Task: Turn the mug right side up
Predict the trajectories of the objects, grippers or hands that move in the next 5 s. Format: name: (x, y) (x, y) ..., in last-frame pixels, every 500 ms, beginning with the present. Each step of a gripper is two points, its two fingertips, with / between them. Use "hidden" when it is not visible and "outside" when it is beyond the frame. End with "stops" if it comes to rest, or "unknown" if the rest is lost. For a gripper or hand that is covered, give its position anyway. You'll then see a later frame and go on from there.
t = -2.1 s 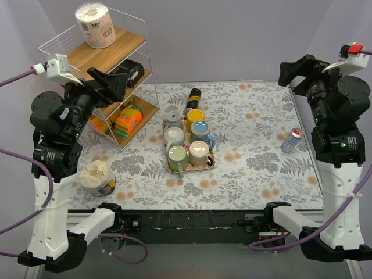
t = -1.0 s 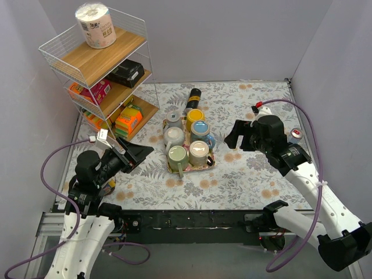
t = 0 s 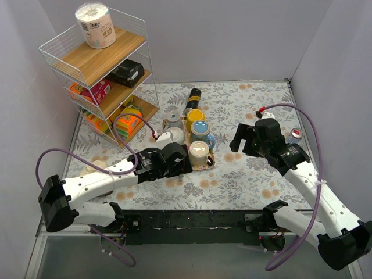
green mug: hidden (178, 159) (178, 159) (180, 158) (178, 158) (197, 126) (216, 95) (227, 80) (227, 77) (227, 76) (224, 77)
robot's left gripper: (170, 171)/(190, 166) (175, 169)/(186, 167) (176, 165)/(183, 163) (178, 165)/(182, 164) (176, 162)/(179, 161) (194, 138)/(196, 136) (213, 108)/(215, 107) (223, 95)/(225, 93) (223, 94)/(224, 93) (222, 94)/(223, 93) (207, 99)/(215, 91)
robot's right gripper: (231, 145)/(249, 148) (231, 149)/(248, 152) (233, 152)/(250, 155) (233, 152)/(251, 155) (232, 152)/(250, 156) (221, 143)/(238, 145) (213, 128)/(223, 130) (220, 109)/(224, 108) (227, 100)/(229, 99) (228, 93)/(228, 93) (228, 91)/(229, 91)

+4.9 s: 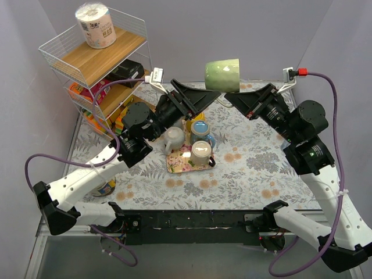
green mug: (223, 77) (230, 77) (227, 91) (223, 99) stops
robot's left gripper: (213, 98)/(219, 91) (178, 119)/(193, 108) (166, 135)/(186, 127) (160, 140)/(182, 133) (157, 142)/(179, 135) (158, 143)/(180, 135) (158, 146)/(179, 138) (164, 147)/(185, 140) (183, 154)/(204, 148) (193, 163)/(213, 155) (195, 165)/(213, 158)
robot's right gripper: (227, 93)/(228, 94) (232, 90)/(234, 90) (231, 99)/(232, 99) (225, 105)/(226, 105) (226, 101)/(227, 101) (227, 102)/(228, 102) (223, 103)/(230, 102) (221, 100)/(236, 99) (246, 111)/(262, 115) (255, 121)/(272, 127) (255, 127)/(272, 133)

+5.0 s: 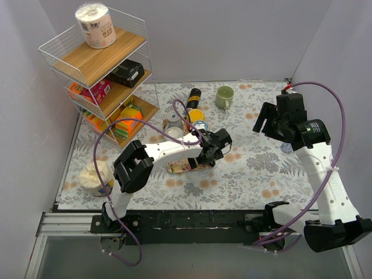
cream mug with black handle: (201, 153) (201, 153) hidden hidden hidden hidden hidden (205, 98) (205, 76) (217, 78) (218, 76)
robot's left gripper: (195, 165)/(213, 158) (197, 162)/(208, 158) (193, 166)/(199, 164) (194, 163)/(198, 161) (194, 161)/(198, 160) (195, 161)/(197, 160) (197, 155)/(199, 154) (205, 122)/(207, 121) (205, 90)/(206, 89) (213, 94)/(213, 93) (215, 93)/(215, 93)
robot's right gripper: (255, 127)/(272, 133) (254, 128)/(271, 134) (254, 131)/(271, 136) (254, 132)/(270, 138) (255, 132)/(270, 138) (254, 132)/(270, 138) (250, 131)/(265, 136) (230, 117)/(240, 122) (225, 96)/(228, 97) (223, 92)/(222, 95) (219, 92)/(218, 95)

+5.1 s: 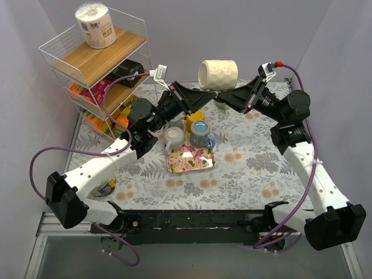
cream mug with black handle: (218, 76) (229, 75) (251, 84) (252, 101) (247, 98) stops
robot's left gripper: (216, 94)/(216, 93) (204, 101)/(215, 98) (164, 126)/(183, 118) (157, 137)/(177, 128) (154, 141)/(174, 131) (151, 146)/(171, 136) (152, 147)/(172, 139) (155, 146)/(176, 145) (163, 146)/(175, 147) (167, 148)/(172, 149) (168, 148)/(171, 149)
robot's right gripper: (218, 94)/(218, 95) (219, 95)/(219, 95) (254, 101)/(255, 102) (255, 111)/(256, 111) (247, 105)/(249, 105) (247, 107)/(249, 107) (244, 104)/(257, 105) (244, 105)/(258, 108) (246, 115)/(260, 118) stops

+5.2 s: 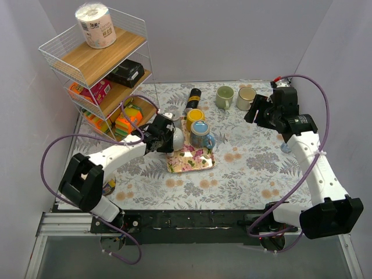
white speckled mug: (174, 139) (186, 120) (198, 102) (208, 88) (208, 89) (207, 92) (222, 90) (234, 109) (229, 122) (224, 122) (224, 120)
robot's left gripper: (169, 149)/(172, 149) (182, 122)/(185, 122) (200, 104)/(201, 103) (204, 106)/(205, 105) (204, 107)/(205, 107) (200, 109)/(206, 108) (179, 107)/(193, 104) (164, 111)/(182, 105) (163, 114)/(181, 108) (164, 119)/(182, 113) (164, 128)/(183, 122)
robot's right gripper: (245, 117)/(259, 121) (230, 114)/(241, 115) (222, 112)/(225, 110) (203, 117)/(205, 114) (204, 111)/(204, 111) (203, 112)/(203, 113) (217, 104)/(218, 105) (235, 126)/(237, 126) (232, 133)/(234, 133) (227, 131)/(228, 131) (225, 129)/(227, 128)

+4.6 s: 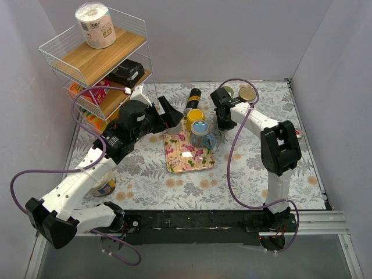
robot's left gripper: (164, 120)/(182, 114) (165, 131)/(184, 124) (167, 137)/(186, 131) (181, 150)/(201, 143) (197, 146)/(216, 136) (199, 148)/(216, 138) (201, 147)/(213, 141) (198, 149)/(206, 145) (198, 145)/(206, 141) (201, 142)/(205, 141) (200, 140)/(203, 137)
robot's right gripper: (225, 129)/(227, 129) (225, 129)/(227, 129) (221, 127)/(231, 126) (228, 129)/(241, 129) (240, 140)/(253, 142) (243, 147)/(256, 148) (244, 148)/(257, 149) (243, 149)/(256, 150) (243, 150)/(255, 151) (242, 150)/(254, 151) (231, 148)/(243, 149)

